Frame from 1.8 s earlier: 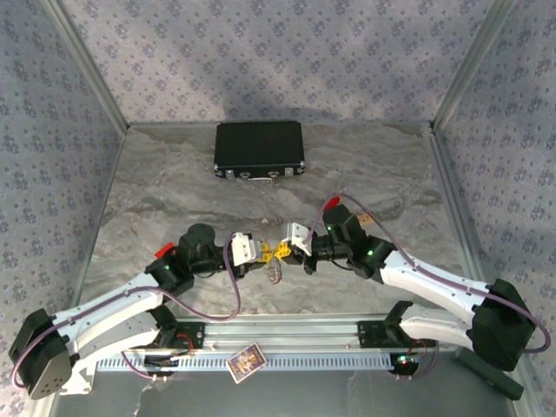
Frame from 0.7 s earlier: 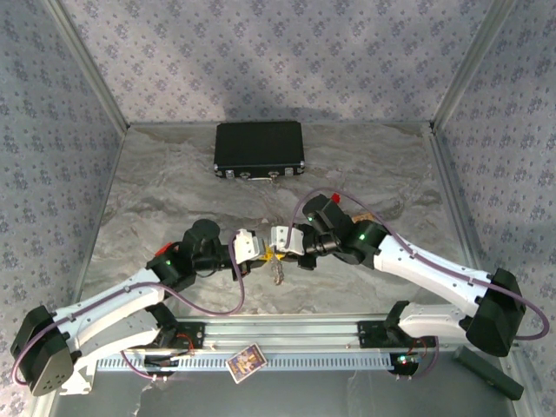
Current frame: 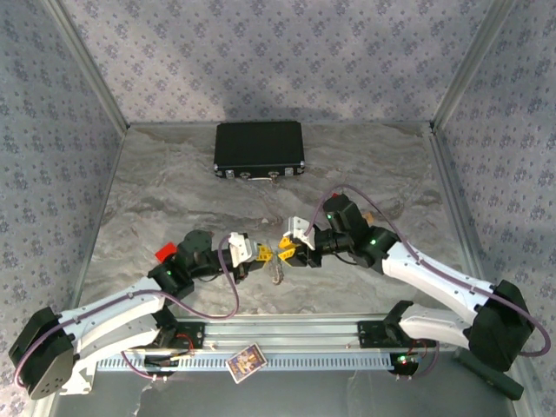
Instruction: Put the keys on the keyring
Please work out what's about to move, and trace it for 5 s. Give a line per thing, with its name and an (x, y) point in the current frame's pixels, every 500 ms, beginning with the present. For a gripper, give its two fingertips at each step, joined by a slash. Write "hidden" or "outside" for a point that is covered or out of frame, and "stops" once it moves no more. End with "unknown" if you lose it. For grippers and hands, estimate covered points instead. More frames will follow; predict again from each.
robot's right gripper: (280, 256)/(280, 247) (281, 255)/(281, 252) (279, 259)/(279, 257) (279, 261)/(279, 254) (279, 259)/(279, 259) (281, 261)/(281, 261) (282, 263)/(282, 257) (283, 263)/(284, 251) (281, 261)/(281, 254) (281, 259)/(281, 258) (281, 259)/(281, 259)

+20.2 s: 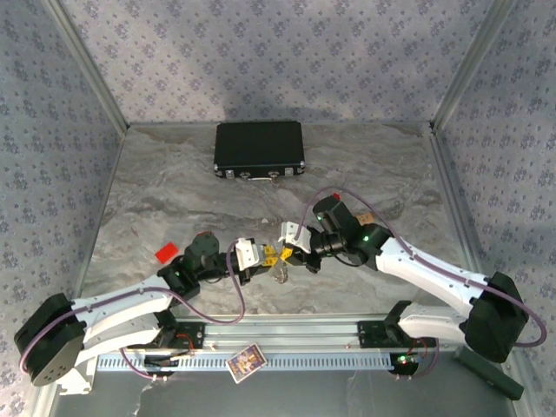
robot's right gripper: (282, 257)/(282, 256) (280, 259)/(280, 258) (285, 260)/(285, 253) (284, 258)/(284, 257) (285, 262)/(286, 251) (287, 263)/(288, 251) (280, 269)/(283, 256) (279, 260)/(279, 257) (285, 255)/(285, 254) stops

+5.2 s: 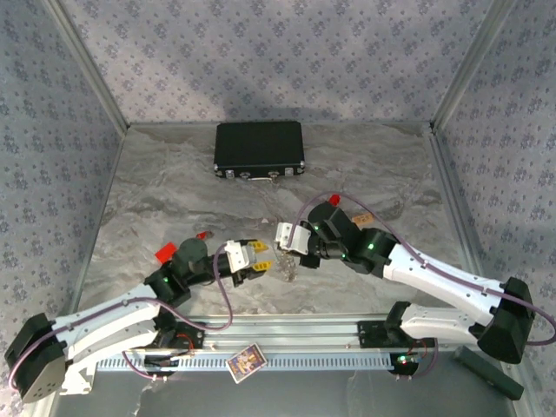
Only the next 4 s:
metal keyring plate with rings: (285, 261) (255, 246) (259, 245) stops
robot's left gripper: (268, 249)/(272, 261) (203, 218)/(222, 231) (175, 219)/(198, 224) (183, 220)/(206, 225) (190, 219)/(214, 224) (205, 225)/(228, 228) stops
robot's right gripper: (285, 245)/(285, 244) (256, 234)/(256, 233) (262, 234)/(262, 233) (302, 238)/(302, 237) (317, 231)/(320, 224) (298, 240)/(303, 236) (289, 244)/(294, 242) (287, 244)/(292, 242) (293, 245)/(297, 242)

